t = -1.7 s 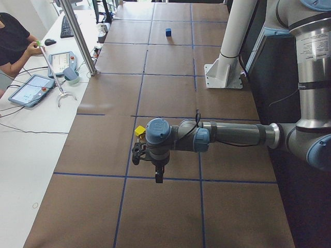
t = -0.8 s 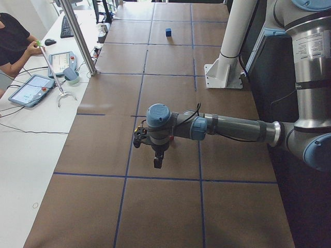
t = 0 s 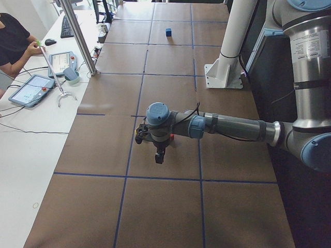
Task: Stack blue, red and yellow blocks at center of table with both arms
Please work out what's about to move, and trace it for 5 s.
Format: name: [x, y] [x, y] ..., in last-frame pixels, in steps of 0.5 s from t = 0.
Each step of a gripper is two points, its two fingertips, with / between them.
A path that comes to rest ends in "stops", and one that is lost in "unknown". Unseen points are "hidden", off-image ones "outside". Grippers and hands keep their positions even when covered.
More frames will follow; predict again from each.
blue block: [169, 33] [169, 33] [169, 33] [169, 33] [169, 33] [168, 33] [167, 37] [165, 50] [162, 62] [162, 68] [164, 70]
robot's left gripper: [162, 161]/[166, 145] [162, 158]/[166, 141] [162, 156]/[166, 140] [162, 154]/[166, 138] [161, 151]/[166, 135] [160, 148]/[165, 132] stops
robot's right gripper: [170, 1]/outside [170, 12]/[167, 9] [166, 25]/[163, 20] [166, 29]/[164, 24] [167, 32]/[166, 27] [169, 34]/[168, 30] [167, 36]/[166, 33] [162, 52]/[162, 49] [161, 67]/[162, 63] [163, 73]/[165, 69] [165, 74]/[166, 70]

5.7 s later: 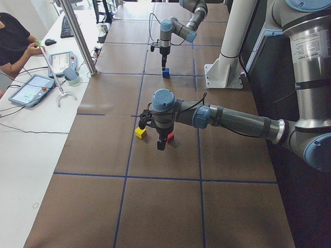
red block: [169, 136] [169, 136] [169, 136] [169, 136] [169, 136] [169, 136] [169, 136] [169, 136] [169, 136] [169, 136] [169, 128]
robot's left gripper: [163, 148]/[168, 132] [165, 138]/[169, 124] [166, 136]/[171, 124] [165, 133]/[174, 123] [161, 137]/[172, 129] [160, 140]/[171, 132] [161, 140]/[171, 132] [161, 137]/[172, 130] [162, 139]/[173, 131] [164, 140]/[175, 132] [166, 133]/[172, 128]
robot's right gripper: [164, 72]/[164, 65] [161, 53]/[163, 48] [163, 47]/[164, 42] stops

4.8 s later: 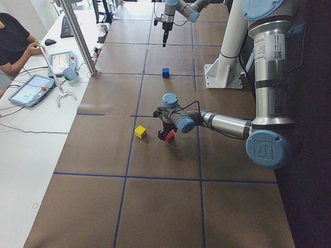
red block: [169, 136] [169, 111] [169, 85] [169, 72] [168, 68] [167, 67] [166, 67] [166, 67] [165, 67] hidden hidden
robot's left gripper: [166, 138]/[172, 133] [165, 110]/[169, 104] [168, 83]/[170, 77] [168, 73]/[168, 68] [168, 70]/[168, 66] [166, 70]/[167, 66] [165, 71]/[166, 66] [165, 71]/[166, 66] [165, 71]/[166, 65] [163, 65]/[164, 57] [154, 73]/[157, 64]
robot's right gripper: [163, 47]/[165, 43] [165, 43]/[166, 39] [163, 35]/[165, 30] [164, 30]/[164, 25] [164, 30]/[165, 25] [164, 29]/[165, 25] [164, 30]/[165, 25] [164, 30]/[165, 25] [164, 30]/[165, 25] [164, 29]/[165, 25] [164, 26]/[165, 22]

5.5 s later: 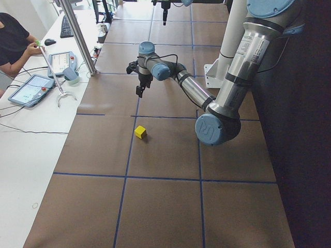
yellow block: [140, 132] [140, 132] [140, 132] [140, 132] [140, 132] [140, 132] [143, 124] [153, 100] [163, 76] [167, 65] [167, 60]
robot's left gripper: [142, 96]/[149, 87] [136, 122]/[143, 111] [134, 133]/[142, 122] [136, 134]/[143, 124] [137, 136]/[145, 125] [139, 136]/[145, 127] [140, 134]/[144, 127] [142, 109]/[145, 103] [162, 80]/[163, 74] [170, 65]/[170, 60] [168, 63]/[168, 58]

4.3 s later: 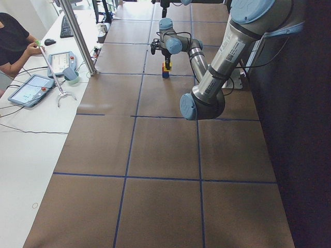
robot's left gripper: [169, 68]/[170, 63] [168, 63]/[169, 58] [168, 63]/[168, 59] [168, 64]/[168, 59] [167, 64]/[167, 60] [167, 65]/[167, 60] [167, 65]/[167, 58] [166, 61]/[167, 52] [162, 78]/[166, 68] [154, 111]/[161, 99] [157, 144]/[162, 128]
robot's right gripper: [163, 24]/[164, 20] [163, 24]/[165, 20] [164, 24]/[165, 20] [164, 24]/[165, 20] [164, 24]/[165, 20] [164, 24]/[165, 20] [164, 24]/[165, 20] [163, 23]/[164, 19] [162, 13]/[162, 9] [165, 5]/[165, 1] [167, 3]/outside

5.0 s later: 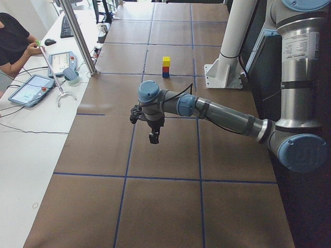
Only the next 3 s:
robot's left gripper: [157, 144]/[162, 128] [154, 155]/[160, 138] [159, 172]/[162, 154] [160, 178]/[163, 160] [160, 178]/[163, 160] [163, 179]/[165, 161] [164, 182]/[166, 163]

